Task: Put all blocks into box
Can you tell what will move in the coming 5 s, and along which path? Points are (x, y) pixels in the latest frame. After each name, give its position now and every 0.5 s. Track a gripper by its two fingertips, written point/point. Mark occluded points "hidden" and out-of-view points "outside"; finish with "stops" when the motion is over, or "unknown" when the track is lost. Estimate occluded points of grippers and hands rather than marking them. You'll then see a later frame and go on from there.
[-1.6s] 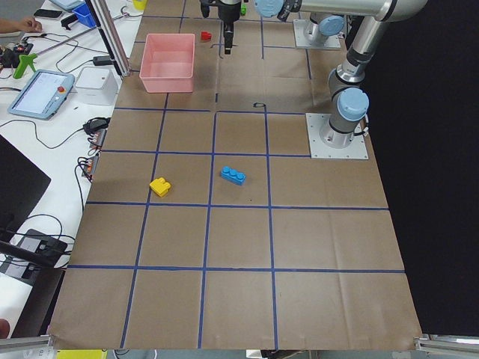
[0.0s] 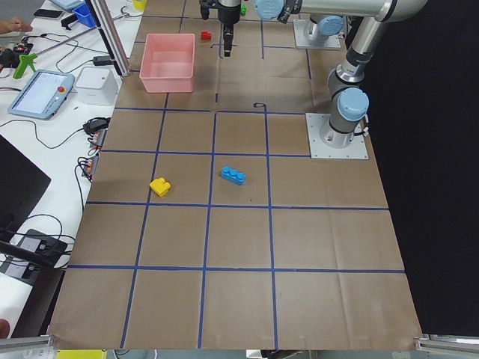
long blue block: (233, 176) (233, 176) (233, 176) (233, 176) (233, 176) (233, 176) (233, 176) (233, 176) (231, 176) (228, 175) (221, 167)
robot's left gripper: (227, 57)/(227, 41) (221, 77)/(224, 60) (226, 117)/(232, 99) (232, 146)/(243, 127) (225, 159)/(239, 143) (224, 171)/(237, 155) (223, 180)/(235, 165) (224, 184)/(234, 169) (224, 182)/(230, 174) (223, 180)/(227, 174) (215, 170)/(220, 164)
robot's right gripper: (247, 1)/outside outside outside outside (238, 4)/outside (238, 10)/(238, 1) (241, 12)/(241, 3) (243, 13)/(243, 5) (244, 10)/(244, 4) outside outside

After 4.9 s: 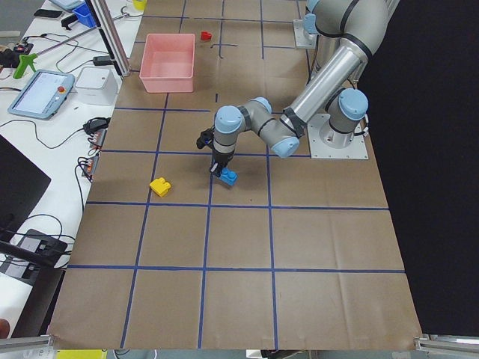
long blue block: (225, 175) (211, 148) (197, 121) (184, 95) (178, 79) (173, 65) (170, 63) (169, 75) (170, 78) hidden hidden
red block: (206, 35) hidden hidden hidden hidden hidden (206, 35) hidden (206, 35) (204, 32) (200, 26)
robot's left gripper: (218, 176)/(223, 170) (211, 149)/(215, 142) (201, 122)/(205, 115) (179, 99)/(181, 92) (163, 81)/(165, 75) (166, 61)/(166, 56) (165, 65)/(166, 60) (164, 71)/(164, 63) (159, 60)/(160, 47) (156, 59)/(158, 44) (149, 98)/(155, 81)
robot's right gripper: outside (174, 7)/(170, 3) (162, 35)/(157, 32) (165, 35)/(158, 31) (174, 10)/(169, 6) outside (194, 16)/(194, 6) (197, 31)/(198, 21) (204, 40)/(205, 30) (207, 41)/(208, 32) (208, 39)/(208, 35)

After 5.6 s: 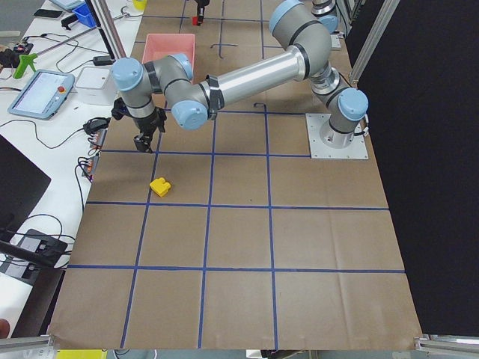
yellow block: (159, 187) (159, 187) (159, 187) (160, 187) (160, 187) (160, 183) (155, 154) (150, 124) (157, 84) (162, 58) (165, 60)
red block: (197, 20) (185, 31) (174, 42) (166, 52) (174, 62) (180, 70) hidden hidden hidden (180, 70) (180, 70)
robot's left gripper: (151, 152)/(163, 133) (154, 179)/(168, 161) (151, 189)/(168, 174) (152, 192)/(168, 178) (155, 192)/(170, 179) (155, 191)/(166, 181) (142, 173)/(154, 164) (144, 128)/(155, 119) (151, 90)/(157, 80) (163, 56)/(164, 46) (166, 64)/(166, 55)
robot's right gripper: (199, 25)/(199, 21) (187, 15)/(186, 11) (171, 43)/(169, 40) (168, 46)/(165, 39) (169, 45)/(166, 38) (182, 26)/(180, 20) outside outside outside outside outside

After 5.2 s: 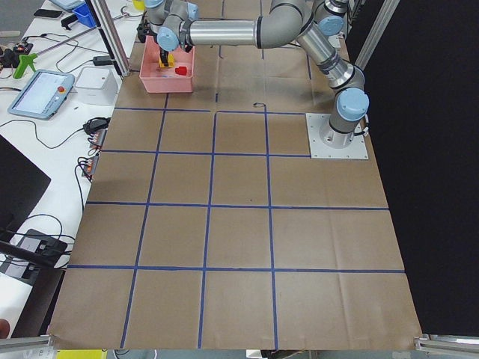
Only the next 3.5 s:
yellow block: (166, 61) (169, 65) (171, 68) stops
robot's left gripper: (167, 66)/(167, 57) (166, 64)/(166, 49) (169, 54)/(171, 39) (191, 62)/(193, 46) (210, 62)/(212, 47) (214, 59)/(217, 44) stops

